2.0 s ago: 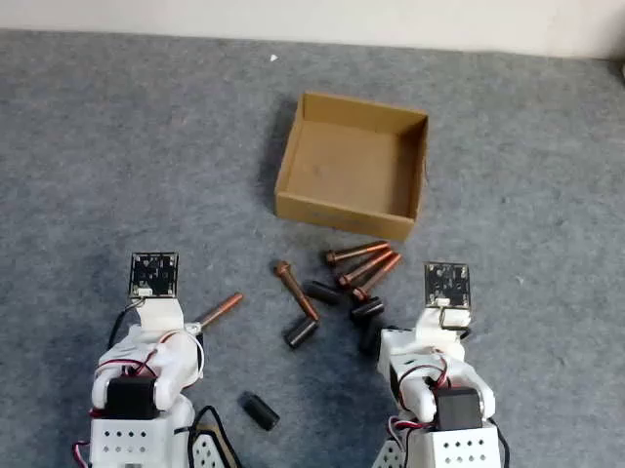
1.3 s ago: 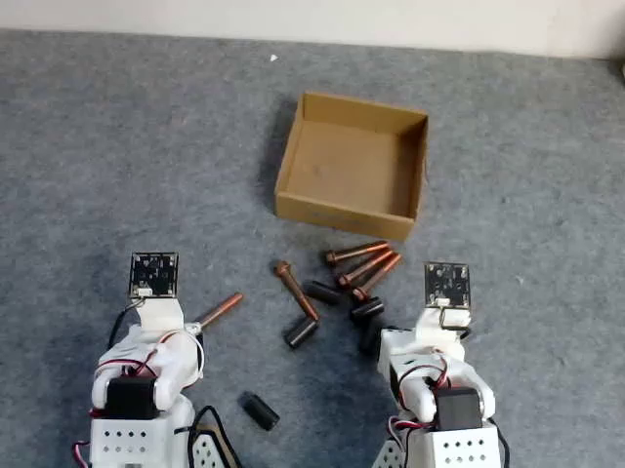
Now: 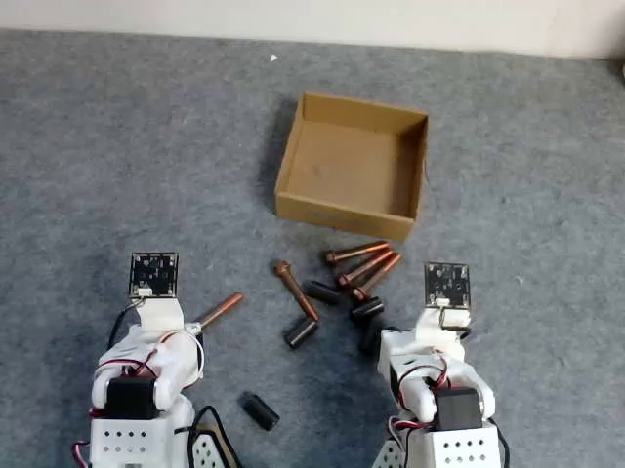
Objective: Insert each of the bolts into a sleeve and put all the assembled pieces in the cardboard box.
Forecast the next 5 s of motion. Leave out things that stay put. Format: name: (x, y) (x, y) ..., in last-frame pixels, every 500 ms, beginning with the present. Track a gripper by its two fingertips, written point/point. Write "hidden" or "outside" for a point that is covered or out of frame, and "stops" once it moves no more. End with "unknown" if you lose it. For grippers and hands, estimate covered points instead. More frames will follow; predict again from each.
black sleeve: (371, 336) (371, 336) (371, 336) (371, 336) (371, 336) (371, 336) hidden hidden (406, 293) (410, 288) (420, 288)
left gripper: (176, 318)/(182, 318) (176, 318)/(182, 318) (176, 318)/(182, 318) (176, 318)/(182, 318) (176, 318)/(182, 318) (176, 318)/(182, 318) (176, 318)/(182, 318) (176, 318)/(182, 318) (180, 316)/(186, 316) (197, 297)/(203, 298) (211, 257)/(218, 258)
right gripper: (410, 330)/(416, 330) (417, 304)/(423, 303) (439, 283)/(446, 281) (398, 275)/(408, 271) (361, 304)/(382, 298) (357, 332)/(381, 327) (362, 331)/(381, 327) (380, 307)/(399, 303) (397, 292)/(416, 291) (401, 287)/(420, 287) (411, 287)/(430, 287)

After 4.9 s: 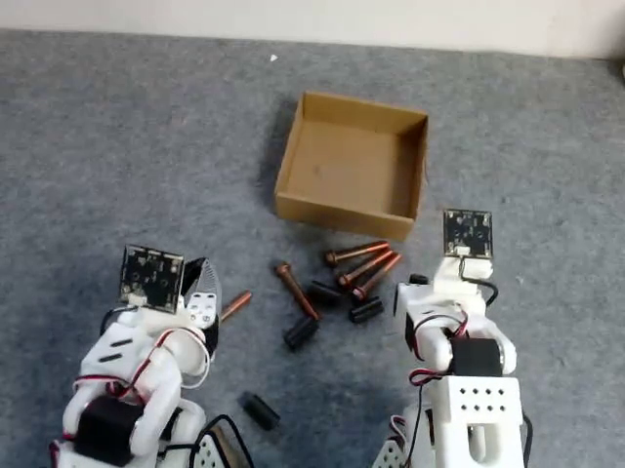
black sleeve: (419, 288) (427, 288) (427, 288) (427, 288) (427, 288) (419, 287) (376, 270) (345, 237) (332, 244) (333, 262) (333, 269)
copper bolt: (297, 291) (297, 291) (297, 291) (297, 291) (295, 290) (289, 270) (262, 213) (232, 176) (252, 182) (313, 209) (333, 217)
black sleeve: (301, 332) (301, 332) (301, 332) (301, 332) (291, 337) (285, 340) stops
left gripper: (203, 257)/(209, 258) (244, 255)/(254, 255) (275, 277)/(301, 273) (273, 279)/(299, 271) (279, 275)/(297, 270) (277, 252)/(290, 250) (250, 190)/(266, 183) (214, 149)/(233, 141) (235, 156)/(255, 150) (302, 186)/(323, 184) (323, 193)/(346, 193)
right gripper: (409, 287)/(429, 287) (417, 287)/(436, 288) (417, 287)/(436, 288) (417, 287)/(436, 288) (417, 287)/(436, 288) (410, 286)/(429, 286) (364, 271)/(386, 265) (332, 239)/(356, 230) (318, 247)/(345, 234) (320, 266)/(345, 252) (320, 272)/(344, 258)

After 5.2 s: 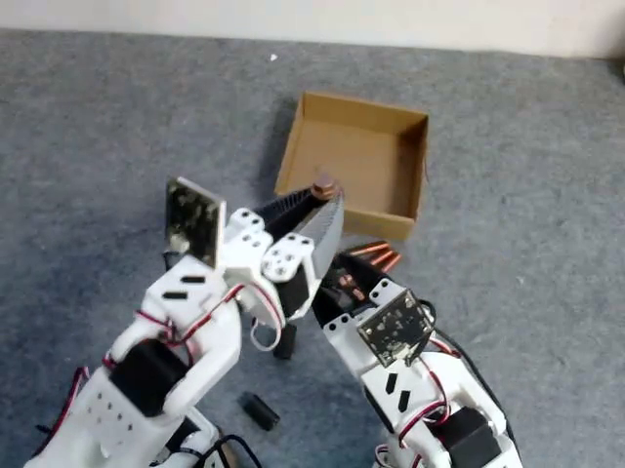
black sleeve: (332, 268) (332, 268) (332, 267) (330, 269) (335, 269) (345, 249) (357, 194) (364, 144) hidden hidden hidden
copper bolt: (330, 214) (315, 229) (329, 251) (331, 266) (335, 267) (345, 247) (357, 192) (363, 142) hidden hidden hidden
left gripper: (319, 190)/(343, 190) (302, 207)/(324, 206) (318, 225)/(342, 232) (295, 231)/(335, 248) (219, 230)/(246, 236) (170, 246)/(176, 246) (173, 263)/(179, 263) (170, 261)/(176, 261) (160, 262)/(166, 262) (142, 260)/(148, 260) (130, 257)/(136, 257)
right gripper: (318, 271)/(343, 257) (318, 272)/(343, 257) (320, 272)/(345, 257) (318, 272)/(344, 258) (320, 269)/(347, 259) (331, 250)/(357, 241) (346, 197)/(369, 189) (356, 154)/(377, 149) (361, 168)/(386, 161) (347, 204)/(377, 195) (302, 281)/(330, 271)

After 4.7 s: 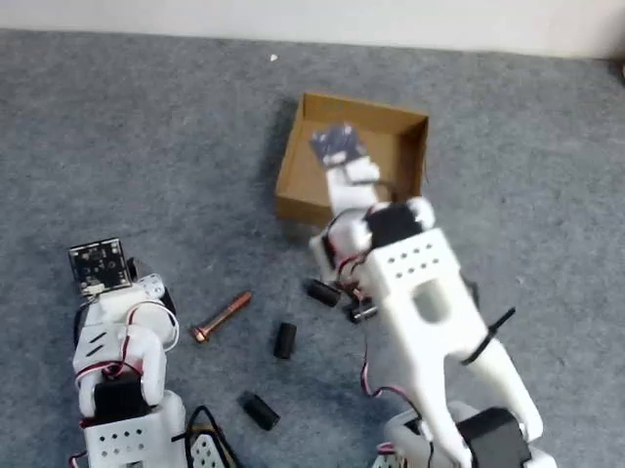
black sleeve: (285, 340) hidden hidden hidden hidden (364, 253) stops
copper bolt: (223, 316) (223, 316) (223, 316) (223, 316) (223, 316) (223, 316) (223, 316) (223, 316) (216, 291) (212, 278) (212, 278)
left gripper: (132, 257)/(138, 257) (129, 257)/(134, 257) (128, 256)/(134, 256) (128, 256)/(134, 256) (142, 254)/(147, 254) (199, 266)/(206, 267) (203, 305)/(217, 310) (201, 319)/(219, 325) (185, 291)/(202, 292) (177, 275)/(196, 269) (180, 281)/(205, 266)
right gripper: (330, 238)/(359, 227) (284, 309)/(311, 299) (273, 339)/(300, 330) (275, 341)/(296, 335) (311, 290)/(330, 283) (355, 253)/(375, 250) stops

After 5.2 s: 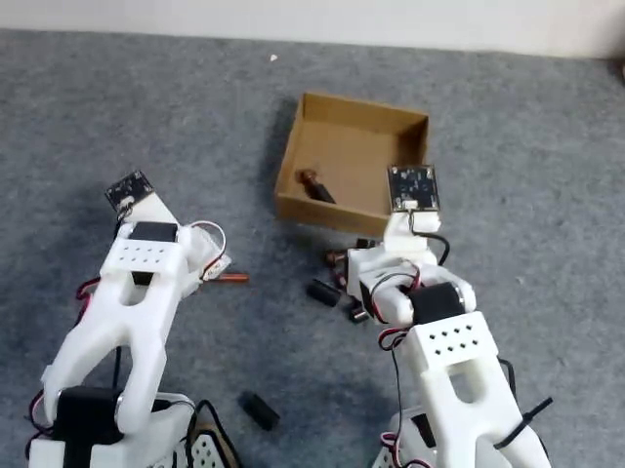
black sleeve: (366, 251) (366, 251) (366, 251) (366, 250) (367, 253) (356, 261) (326, 267) (313, 269) (306, 270) (301, 269) (300, 266)
copper bolt: (212, 278) (208, 277) (204, 277) (193, 252) (191, 219) (216, 211) (248, 218) (274, 227) (288, 237) (281, 235) (269, 227)
left gripper: (183, 286)/(210, 267) (187, 281)/(207, 267) (191, 276)/(204, 266) (185, 250)/(197, 244) (186, 219)/(200, 215) (211, 210)/(227, 206) (242, 212)/(261, 210) (268, 221)/(288, 220) (281, 233)/(302, 234) (275, 231)/(294, 231) (262, 221)/(280, 218)
right gripper: (356, 251)/(377, 249) (356, 251)/(377, 249) (356, 251)/(377, 249) (356, 250)/(377, 248) (356, 253)/(378, 250) (344, 262)/(367, 256) (312, 271)/(338, 260) (300, 273)/(326, 261) (294, 275)/(319, 261) (288, 275)/(314, 259) (286, 272)/(314, 254)

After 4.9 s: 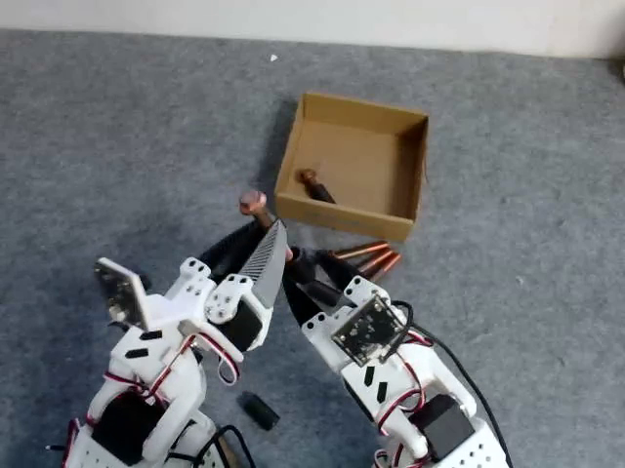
black sleeve: (300, 266) (299, 267) (300, 267) (302, 267) (307, 268) (311, 267) (335, 256) (347, 258) (342, 207) (356, 150) hidden
copper bolt: (269, 227) (270, 227) (278, 230) (292, 245) (306, 261) (311, 264) (335, 254) (347, 255) (342, 203) (357, 150) (363, 162)
left gripper: (262, 221)/(280, 218) (262, 220)/(281, 218) (270, 226)/(289, 225) (283, 240)/(303, 241) (288, 262)/(318, 274) (259, 257)/(298, 271) (209, 247)/(215, 249) (192, 281)/(198, 282) (189, 279)/(195, 280) (178, 275)/(184, 276) (178, 275)/(184, 276)
right gripper: (286, 272)/(314, 254) (285, 274)/(313, 254) (287, 274)/(313, 254) (289, 273)/(316, 254) (295, 268)/(320, 250) (298, 265)/(324, 249) (320, 254)/(348, 240) (333, 258)/(359, 247) (329, 208)/(354, 198) (349, 155)/(370, 147) (359, 166)/(386, 158)

